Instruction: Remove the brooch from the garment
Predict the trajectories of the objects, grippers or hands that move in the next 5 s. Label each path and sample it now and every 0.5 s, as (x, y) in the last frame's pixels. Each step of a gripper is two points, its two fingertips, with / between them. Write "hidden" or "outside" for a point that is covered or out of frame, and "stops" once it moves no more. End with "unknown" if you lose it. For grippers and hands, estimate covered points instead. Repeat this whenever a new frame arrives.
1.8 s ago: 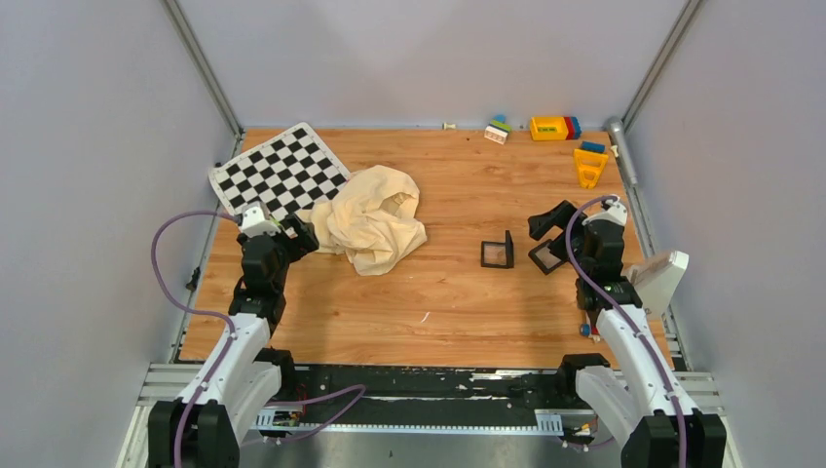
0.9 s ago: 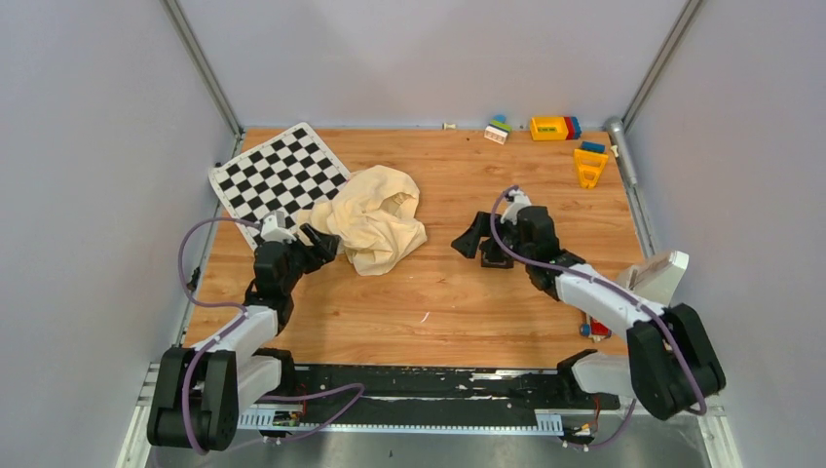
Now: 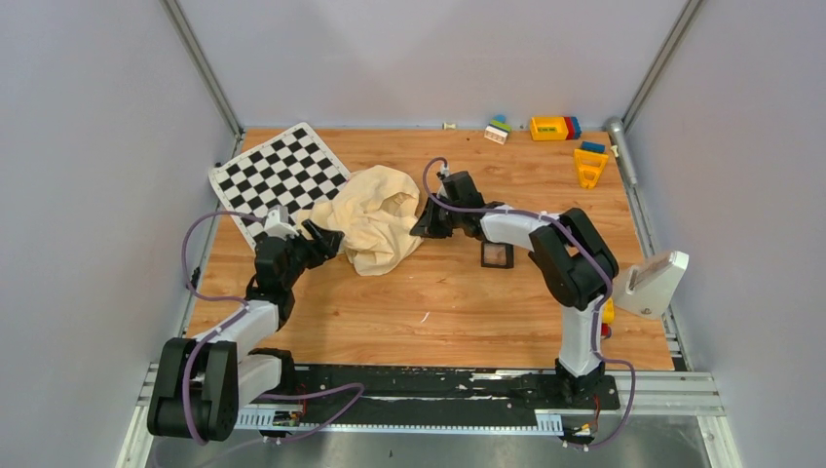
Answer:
cream cloth garment: (370, 220) (372, 220) (372, 221) (371, 193) (376, 189) (383, 135) (385, 245) (385, 255) (385, 255) (383, 259) (382, 263)
pink flower brooch: hidden hidden hidden hidden hidden (366, 72) (389, 217) (394, 229) stops
robot's left gripper: (322, 240)/(341, 232) (337, 238)/(345, 234) (316, 195)/(316, 195) (277, 132)/(277, 132) (289, 122)/(289, 122) (287, 59)/(287, 59) (306, 267)/(335, 255) (308, 257)/(338, 247) (366, 219)/(393, 226) (347, 226)/(374, 227) (359, 219)/(387, 224)
robot's right gripper: (413, 232)/(414, 233) (418, 232)/(420, 233) (440, 205)/(442, 205) (465, 110)/(467, 110) (468, 108)/(470, 108) (490, 57)/(491, 58) (449, 292)/(464, 296) (439, 240)/(465, 243) (427, 227)/(455, 228) (434, 222)/(446, 222) (438, 231)/(439, 230)

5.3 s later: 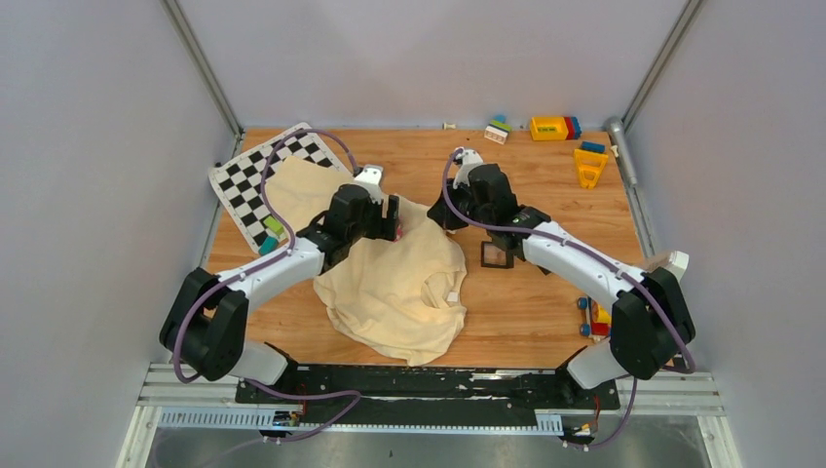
cream cloth garment: (381, 265) (381, 266) (381, 266) (381, 268) (382, 273) (384, 276) stops
pink flower brooch: (390, 230) (384, 235) (383, 238) (396, 237) (399, 267) (398, 273) (403, 276) (407, 275) (405, 267) hidden hidden
robot's left gripper: (368, 214)/(397, 220) (381, 224)/(388, 225) (386, 225)/(386, 225) (401, 223)/(401, 223) (404, 256)/(404, 256) (404, 263)/(404, 263) (412, 265)/(412, 265) (420, 262)/(420, 262) (414, 255)/(414, 255) (406, 265)/(406, 265) (407, 266)/(407, 266)
robot's right gripper: (430, 213)/(431, 213) (426, 217)/(427, 217) (429, 222)/(430, 222) (431, 229)/(432, 229) (435, 235)/(436, 235) (443, 239)/(444, 239) (451, 241)/(456, 240) (436, 260)/(453, 250) (428, 269)/(435, 246) (414, 275)/(416, 252) (403, 287)/(404, 265)

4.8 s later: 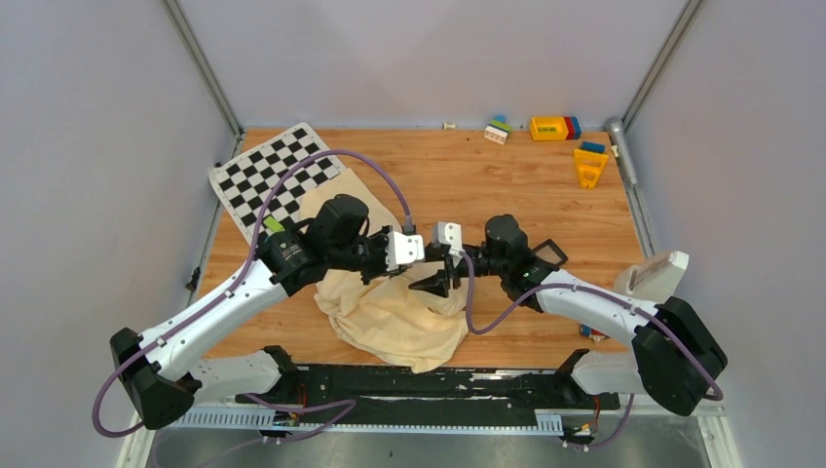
pink flower brooch: hidden hidden (408, 269) (415, 251) (427, 237) (425, 238) (423, 248) (420, 263) (418, 265) stops
robot's left gripper: (407, 266)/(407, 266) (410, 267)/(410, 269) (397, 238)/(411, 268) (387, 238)/(403, 255) (399, 247)/(406, 258) (412, 248)/(414, 256) (415, 260)/(415, 260) (408, 272)/(408, 272) stops
robot's right gripper: (408, 285)/(408, 262) (402, 273)/(402, 271) (413, 274)/(413, 271) (418, 263)/(419, 262) (425, 250)/(426, 250) (423, 251)/(424, 251) (422, 262)/(435, 253) (420, 263)/(431, 247) (417, 275)/(426, 260) (415, 273)/(419, 266) (414, 273)/(416, 269)

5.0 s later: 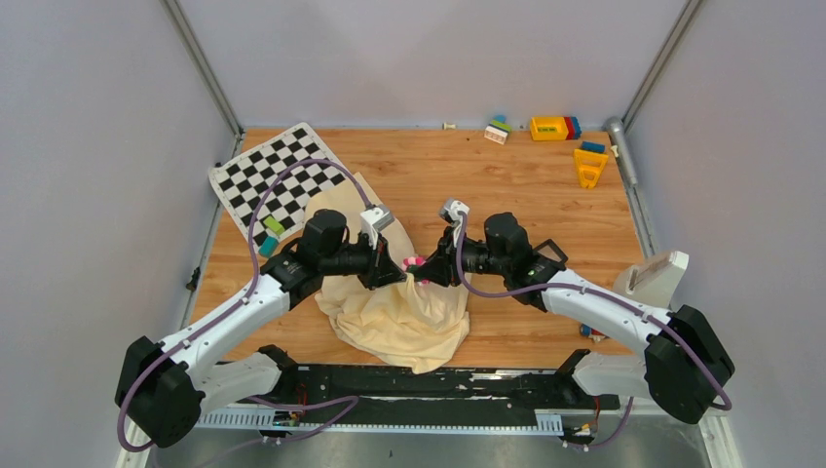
cream cloth garment: (390, 283) (390, 283) (402, 256) (430, 242) (444, 289) stops
pink flower brooch: (416, 269) (416, 252) (423, 175) (430, 135) (429, 231) (433, 266) stops
robot's left gripper: (406, 277)/(406, 277) (397, 266)/(411, 282) (359, 239)/(385, 260) (363, 228)/(388, 249) (388, 255)/(406, 276) (400, 260)/(412, 281) (418, 259)/(424, 273) (426, 264)/(426, 264) stops
robot's right gripper: (414, 273)/(416, 269) (416, 267)/(418, 263) (423, 172)/(426, 168) (439, 117)/(442, 112) (432, 259)/(433, 258) stops

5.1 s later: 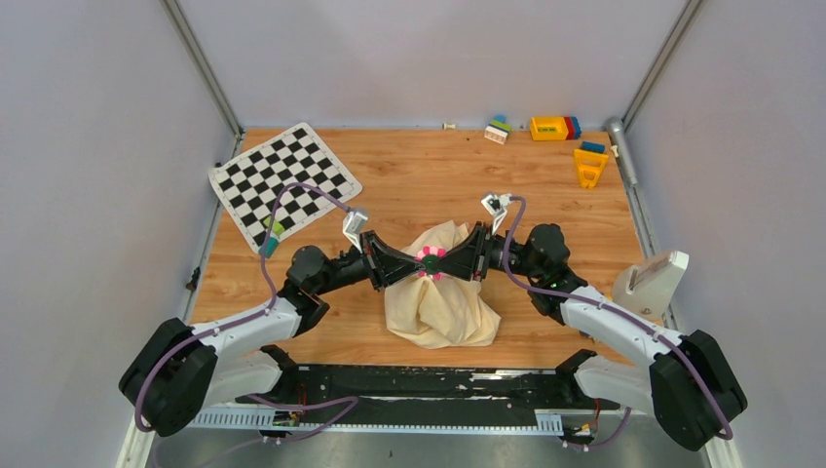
pink flower brooch: (431, 262) (429, 264) (429, 265) (428, 263) (427, 262) (428, 261) (431, 260) (440, 247) (459, 228) (455, 220) (441, 239)
robot's left gripper: (425, 263)/(425, 263) (422, 261)/(424, 266) (426, 263)/(429, 270) (424, 263)/(428, 271) (426, 266)/(427, 268) (423, 261)/(429, 274) (414, 271)/(423, 290) (408, 274)/(418, 293) (400, 269)/(413, 288) (399, 252)/(415, 276) (410, 235)/(426, 261)
robot's right gripper: (430, 264)/(431, 262) (429, 265)/(430, 263) (427, 267)/(428, 265) (427, 265)/(428, 263) (427, 264)/(428, 262) (428, 263)/(429, 261) (430, 261)/(432, 259) (437, 253)/(440, 250) (463, 230)/(467, 227) (456, 219)/(459, 216) (444, 243)/(445, 239)

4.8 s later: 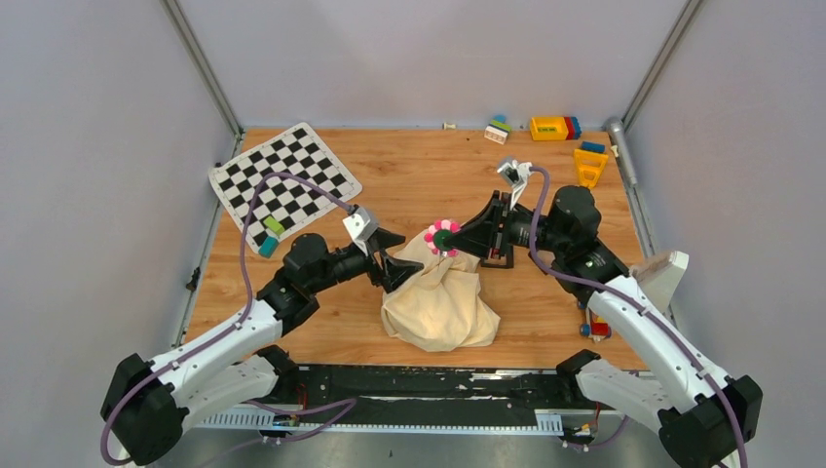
pink flower brooch: (443, 238) (439, 240) (438, 240) (437, 243) (436, 246) (436, 244) (435, 247) (435, 247) (437, 251) stops
robot's left gripper: (406, 239)/(423, 264) (422, 235)/(435, 262) (430, 233)/(440, 262) (433, 234)/(441, 262) (434, 235)/(441, 260) (436, 244)/(439, 255) (435, 243)/(439, 255) (433, 244)/(437, 254) (436, 251)/(438, 257) (438, 253)/(440, 262) (440, 256)/(441, 264)
robot's right gripper: (445, 240)/(446, 237) (442, 241)/(443, 238) (439, 241)/(440, 239) (438, 244)/(439, 241) (437, 247)/(438, 244) (437, 247)/(438, 245) (436, 248)/(437, 246) (436, 248)/(437, 246) (437, 252)/(437, 250) stops

